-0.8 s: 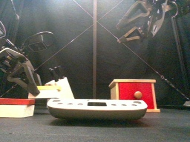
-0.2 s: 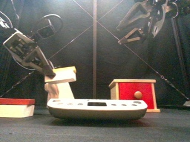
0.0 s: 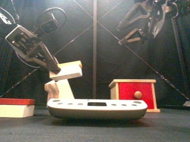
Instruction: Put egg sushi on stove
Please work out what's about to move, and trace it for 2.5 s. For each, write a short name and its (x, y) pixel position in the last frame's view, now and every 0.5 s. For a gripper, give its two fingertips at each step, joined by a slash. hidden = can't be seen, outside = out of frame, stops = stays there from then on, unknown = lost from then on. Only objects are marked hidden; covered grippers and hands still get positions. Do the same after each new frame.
egg sushi: (66, 71) (87, 71) (90, 84) (91, 92) stops
left gripper: (58, 72)/(61, 70) (80, 74)/(81, 72) (83, 86)/(84, 84) (84, 93)/(87, 90) stops

